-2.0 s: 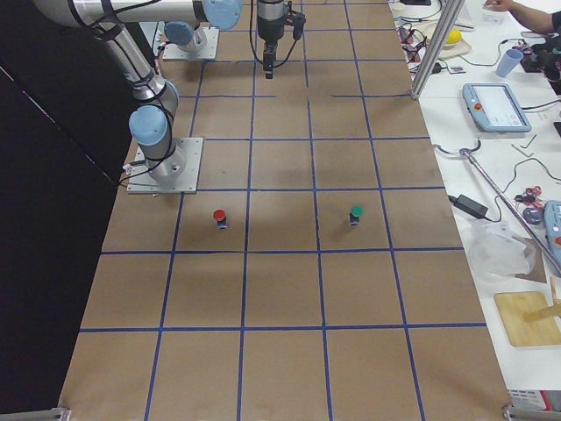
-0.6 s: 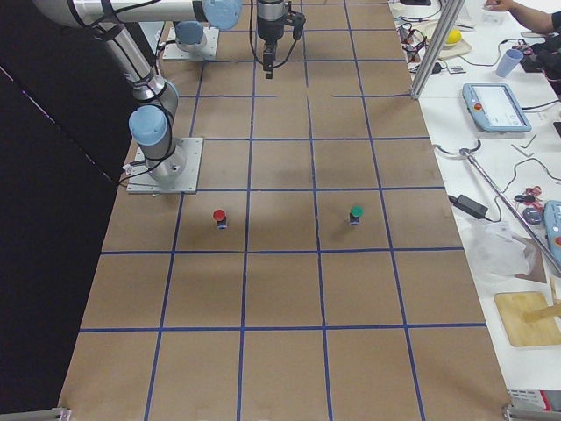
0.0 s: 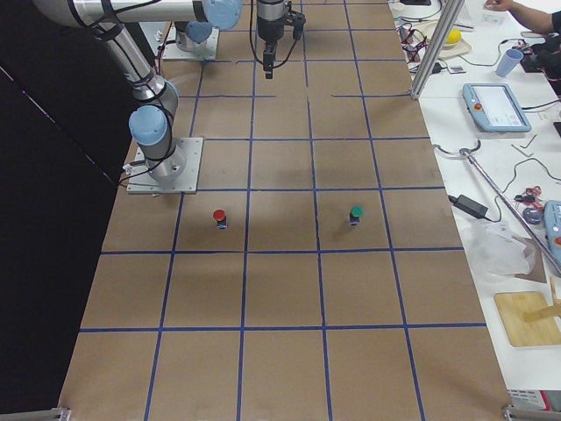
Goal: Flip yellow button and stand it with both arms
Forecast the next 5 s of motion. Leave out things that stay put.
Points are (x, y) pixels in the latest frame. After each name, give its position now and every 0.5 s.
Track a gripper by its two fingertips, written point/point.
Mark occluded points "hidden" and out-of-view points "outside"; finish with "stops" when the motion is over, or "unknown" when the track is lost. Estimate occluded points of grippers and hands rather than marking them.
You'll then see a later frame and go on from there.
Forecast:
robot's left gripper: outside outside outside outside/(279, 2) (293, 3)/(278, 5) (293, 5)/(278, 7) (293, 8)/(278, 9) (292, 10)/(279, 12) (291, 10)/(284, 11) (295, 7)/(288, 8) (292, 12)/(286, 11)
robot's right gripper: (273, 61)/(270, 78) (275, 60)/(272, 77) (273, 62)/(270, 79) (272, 64)/(269, 81) (271, 58)/(267, 76) (265, 59)/(262, 77) (267, 64)/(263, 81) (274, 60)/(268, 78) (278, 54)/(272, 74) (280, 52)/(274, 73) (283, 50)/(276, 71)

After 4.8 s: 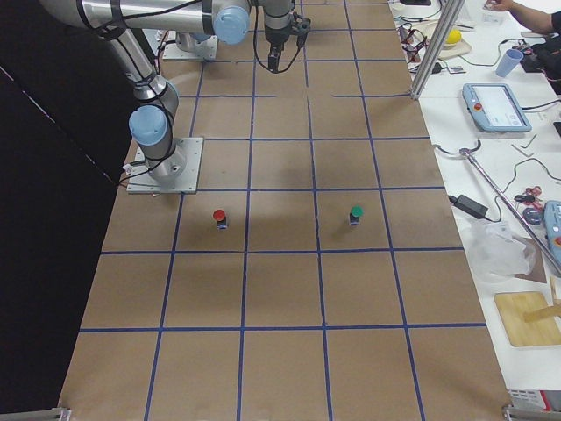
robot's left gripper: (293, 9)/(287, 9) (287, 13)/(282, 10) (283, 13)/(279, 7) (282, 7)/outside (288, 0)/outside outside outside (290, 0)/outside (290, 1)/outside (289, 1)/outside (289, 5)/outside
robot's right gripper: (281, 51)/(275, 72) (290, 40)/(280, 62) (299, 26)/(281, 45) (302, 18)/(279, 31) (301, 17)/(276, 25) (304, 5)/(280, 14) (304, 3)/(280, 11) outside/(280, 8) (301, 0)/(283, 6) (297, 1)/(286, 4) (298, 1)/(287, 4)

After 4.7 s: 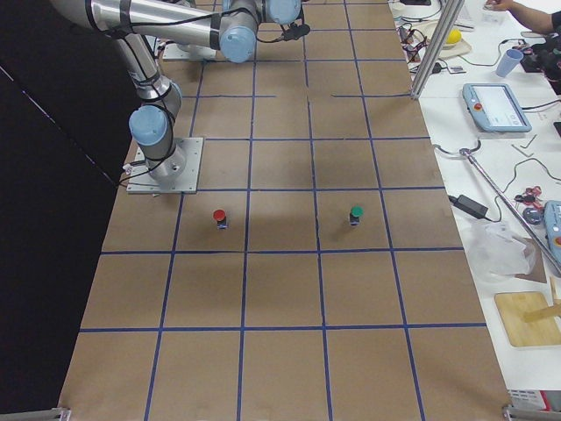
yellow push button: hidden hidden hidden (296, 62) (287, 118) (287, 146) (287, 173) (287, 200) (289, 210) stops
robot's left gripper: (289, 1)/outside (289, 6)/outside (286, 10)/outside (284, 17)/(280, 1) (287, 21)/(284, 14) (296, 13)/(291, 17) (297, 7)/(291, 16) stops
robot's right gripper: (297, 1)/(286, 4) (299, 1)/(288, 5) (307, 24)/(296, 29) (304, 66)/(295, 73) (291, 117)/(282, 124) (284, 145)/(278, 153) (281, 169)/(280, 179) (289, 185)/(293, 195) (288, 197)/(295, 206) (281, 199)/(289, 207) (279, 201)/(288, 207)

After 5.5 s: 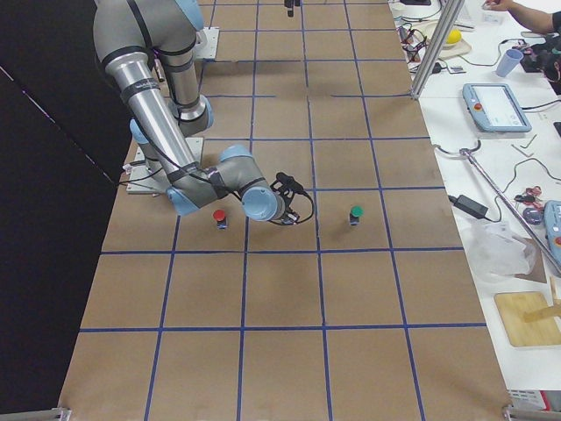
robot's right gripper: (280, 204)/(289, 211) (278, 205)/(289, 213) (273, 202)/(291, 222) (276, 190)/(288, 214) (287, 146)/(288, 171) (299, 102)/(290, 124) (297, 63)/(285, 82) (294, 55)/(284, 71) (292, 60)/(283, 76) (287, 61)/(281, 77) (284, 60)/(279, 77)

